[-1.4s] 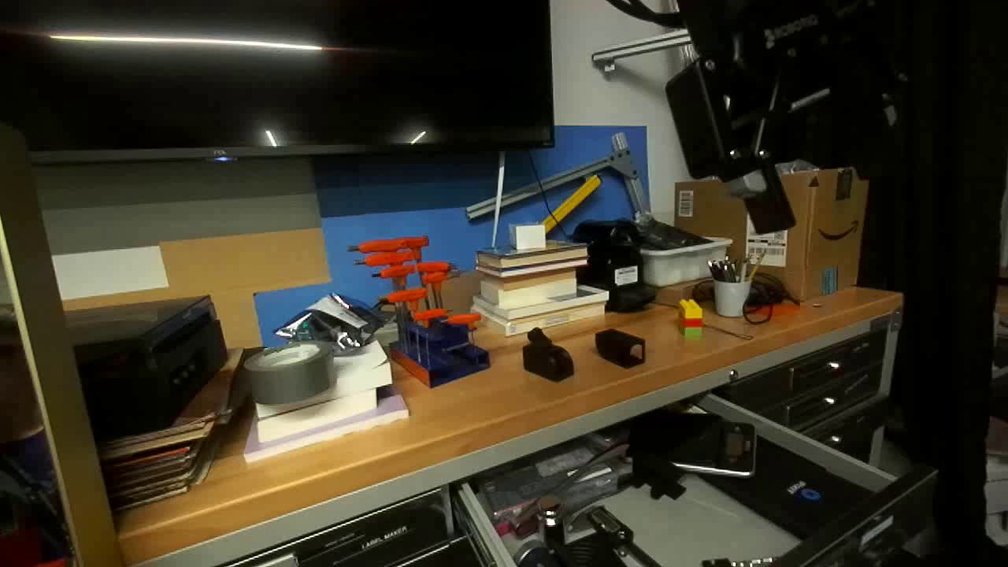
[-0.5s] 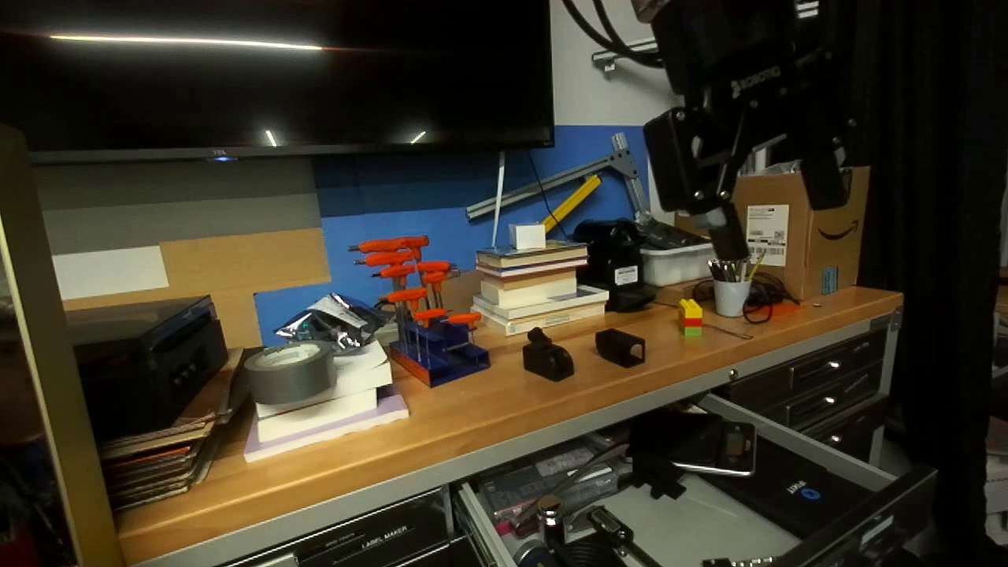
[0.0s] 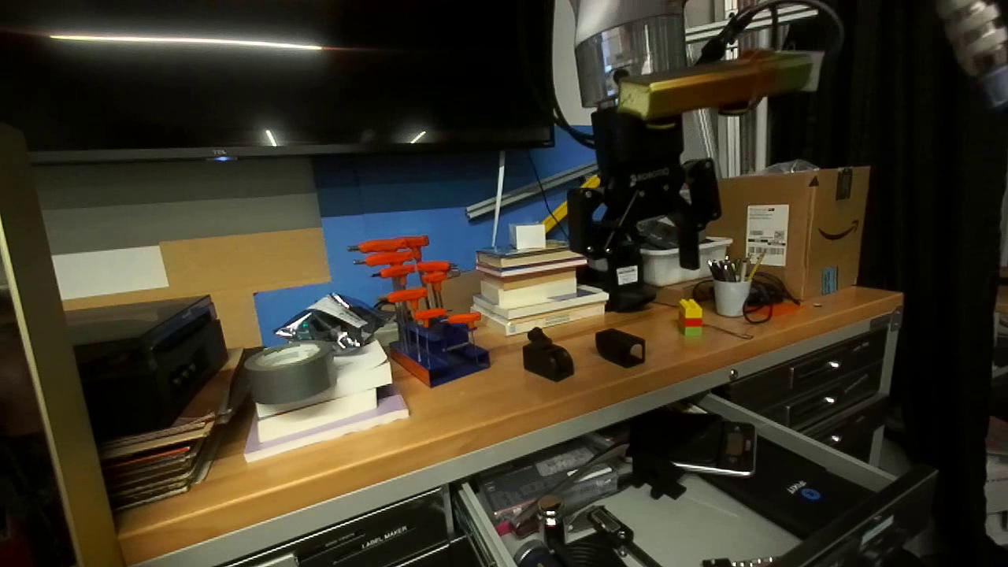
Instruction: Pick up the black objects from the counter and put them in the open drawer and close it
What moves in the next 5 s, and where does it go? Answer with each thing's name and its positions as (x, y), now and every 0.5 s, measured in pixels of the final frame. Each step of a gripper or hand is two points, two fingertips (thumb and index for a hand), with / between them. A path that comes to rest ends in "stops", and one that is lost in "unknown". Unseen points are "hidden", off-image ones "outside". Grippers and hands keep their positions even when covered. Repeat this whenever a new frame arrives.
black rectangular box: (621, 348) (621, 348) (621, 348) (621, 348) (621, 348) (621, 348) (620, 348) (620, 349) (632, 361) (660, 396) (690, 442)
gripper: (689, 265)/(617, 290) (655, 291)/(595, 306) (656, 296)/(604, 308) (654, 318)/(608, 330) (647, 336)/(603, 349) (643, 337)/(602, 349) (638, 334)/(598, 346) (628, 340)/(606, 347) (640, 349)/(617, 356) (672, 390)/(643, 397) (700, 437)/(668, 443)

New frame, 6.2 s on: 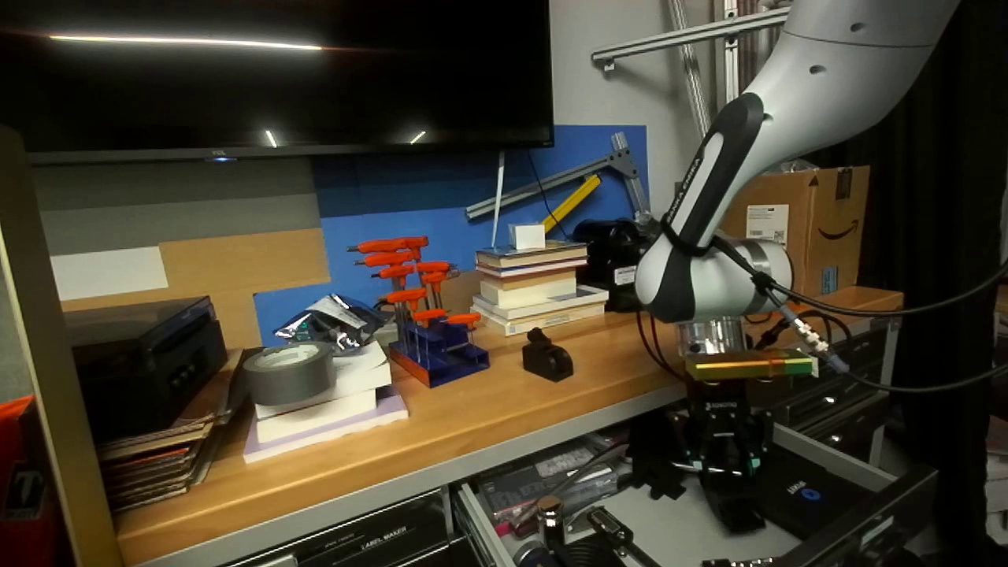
black tape dispenser: (548, 361) (548, 361) (548, 361) (548, 361) (548, 361) (548, 361) (548, 361) (552, 361) (571, 370) (596, 386) (633, 432)
gripper: (748, 485)/(710, 487) (736, 462)/(676, 468) (675, 367)/(620, 374) (609, 331)/(569, 338) (576, 352)/(543, 361) (571, 334)/(538, 350) (575, 346)/(542, 365) (571, 364)/(546, 379) (580, 371)/(558, 381) (615, 395)/(589, 402) (653, 443)/(622, 447)

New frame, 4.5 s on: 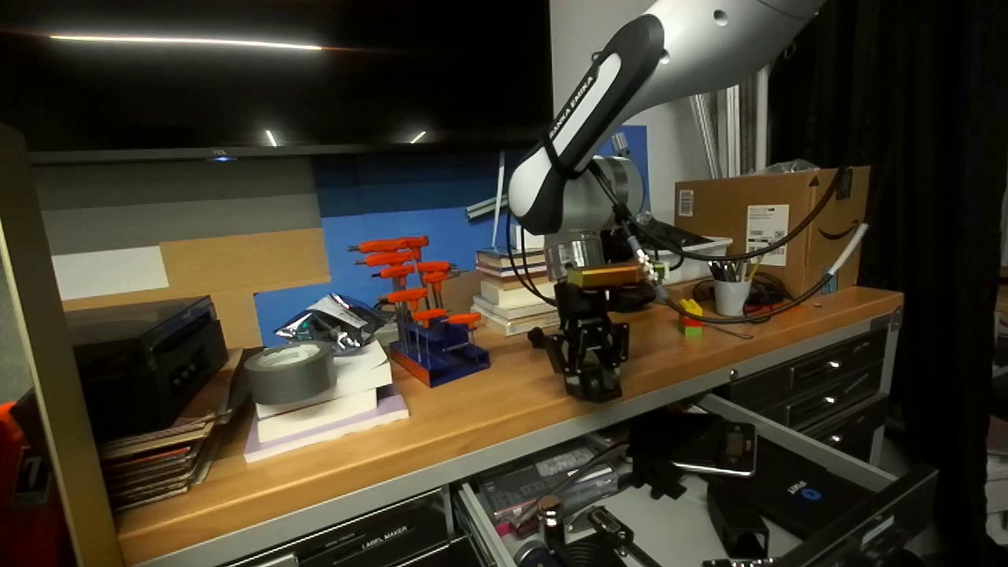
black tape dispenser: (594, 383) (632, 428) (654, 476) (659, 499) (657, 509) stops
human hand: outside outside outside outside outside outside outside outside outside (8, 197)/(63, 228) (7, 177)/(58, 206)
gripper: (612, 393)/(586, 400) (651, 439)/(620, 443) (671, 487)/(639, 489) (679, 508)/(645, 510) (685, 489)/(626, 492) (664, 403)/(603, 404) (613, 320)/(561, 325) (556, 314)/(510, 320) (534, 320)/(491, 330) (555, 323)/(513, 331) (566, 336)/(526, 341)

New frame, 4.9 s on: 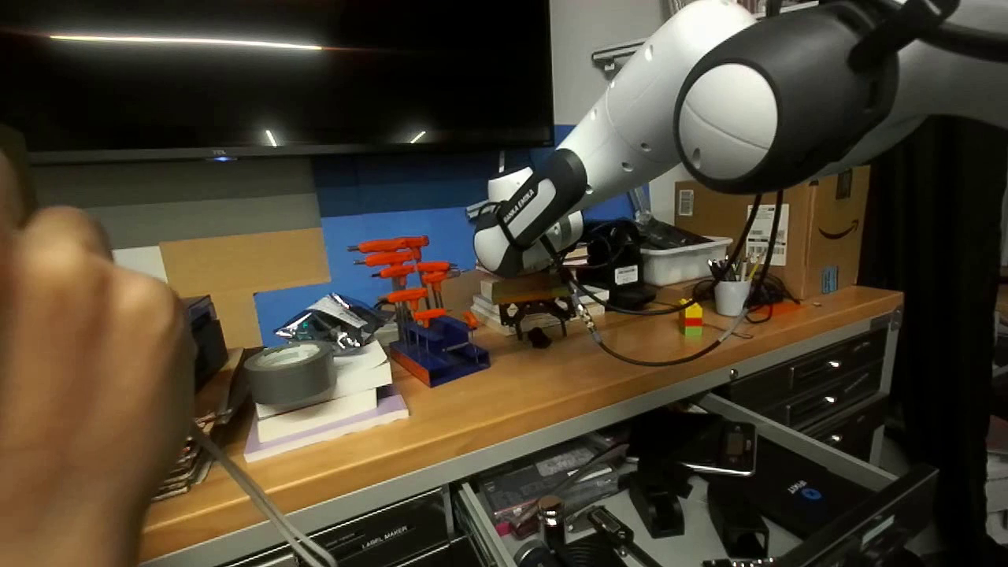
small black clip: (539, 337) (539, 337) (539, 337) (542, 337) (532, 344) (542, 359) (554, 376) (614, 400) (735, 481) (774, 547) (715, 532)
human hand: (8, 197)/(63, 224) (6, 128)/(46, 159) (3, 154)/(30, 141) outside outside outside outside outside outside outside outside
gripper: (565, 333)/(524, 338) (571, 340)/(532, 344) (564, 342)/(536, 345) (554, 344)/(539, 345) (544, 350)/(528, 352) (538, 366)/(520, 370) (565, 382)/(544, 386) (628, 407)/(603, 411) (749, 477)/(715, 482) outside (738, 541)/(701, 543)

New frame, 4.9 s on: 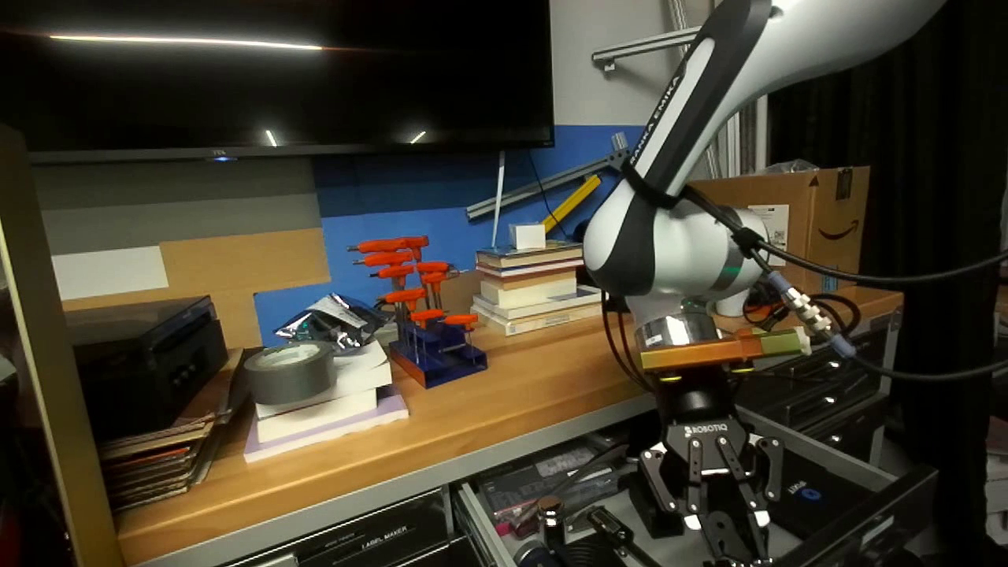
small black clip: (728, 540) (684, 512) (695, 531) (696, 532) (696, 532) (696, 532) (696, 532) (696, 532) hidden hidden hidden
black drawer with grey interior: (690, 501) (690, 501) (690, 501) (690, 501) (690, 501) (690, 501) (690, 501) (690, 501) (672, 497) (645, 492) (618, 487)
gripper: (763, 558)/(724, 561) (707, 523)/(674, 524) (717, 541)/(687, 542) (736, 527)/(677, 527) (760, 501)/(685, 502) (836, 542)/(744, 532) outside outside outside/(635, 554) outside/(528, 534) (563, 542)/(506, 503)

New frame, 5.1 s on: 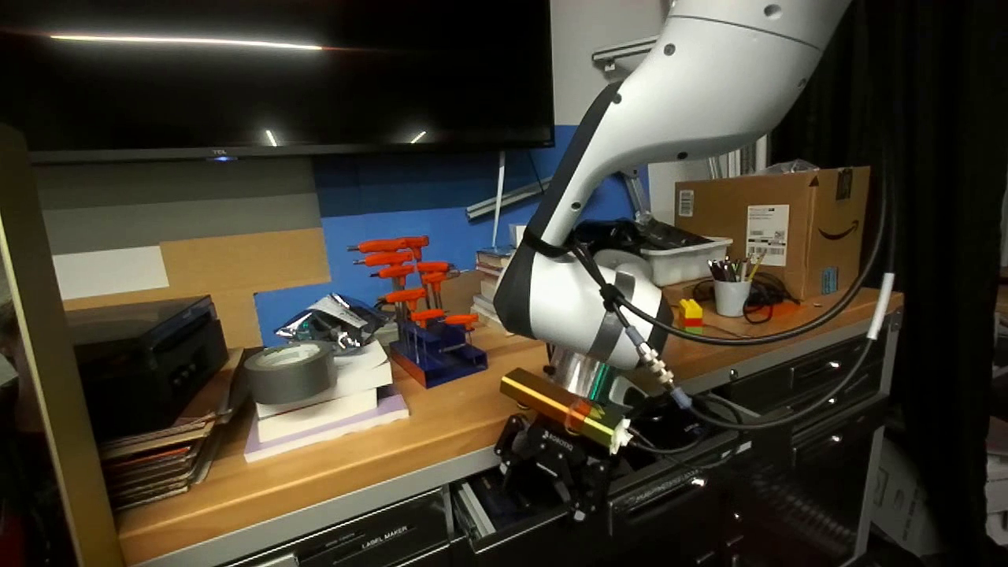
black drawer with grey interior: (614, 487) (614, 487) (614, 487) (614, 487) (613, 486) (605, 481) (597, 476) (587, 470) stops
gripper: (565, 534)/(507, 497) (624, 465)/(560, 444) (742, 464)/(666, 462) (801, 519)/(716, 524) outside outside outside/(558, 544) outside/(510, 550) outside outside/(588, 534) (758, 540)/(674, 522)

